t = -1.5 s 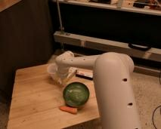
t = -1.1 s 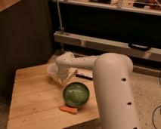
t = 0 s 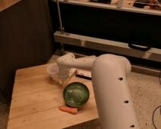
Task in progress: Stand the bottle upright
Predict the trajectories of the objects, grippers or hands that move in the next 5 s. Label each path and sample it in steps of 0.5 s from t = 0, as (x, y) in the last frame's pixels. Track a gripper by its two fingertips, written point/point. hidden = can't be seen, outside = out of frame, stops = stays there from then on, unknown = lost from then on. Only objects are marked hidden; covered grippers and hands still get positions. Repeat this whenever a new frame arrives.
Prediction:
clear plastic bottle with white cap: (68, 76) (68, 75) (68, 75) (67, 72) (65, 69) (66, 69) (61, 77) (55, 81) (53, 81) (52, 83) (52, 86)
robot's right gripper: (63, 87)/(55, 80) (61, 85)/(57, 82) (60, 84)/(58, 82) (59, 80)/(56, 78) (57, 77)/(54, 75) (58, 77)/(55, 74) (53, 85)/(50, 82) (48, 87)/(44, 85) (46, 88)/(42, 85) (46, 89)/(42, 87) (46, 91)/(42, 89)

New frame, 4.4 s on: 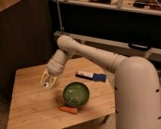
clear plastic bottle with white cap: (52, 83) (52, 85) (52, 89) (52, 90) (52, 90) (52, 91) (53, 92) (54, 93) (54, 93) (54, 93) (54, 92)
robot's right gripper: (46, 89)/(42, 86) (46, 91)/(42, 88) (46, 93)/(42, 91) (46, 94)/(42, 91) (48, 91)/(44, 88) (49, 90)/(45, 88) (50, 90)/(46, 88) (55, 93)/(42, 87) (57, 94)/(41, 86) (58, 94)/(41, 85) (58, 94)/(41, 85)

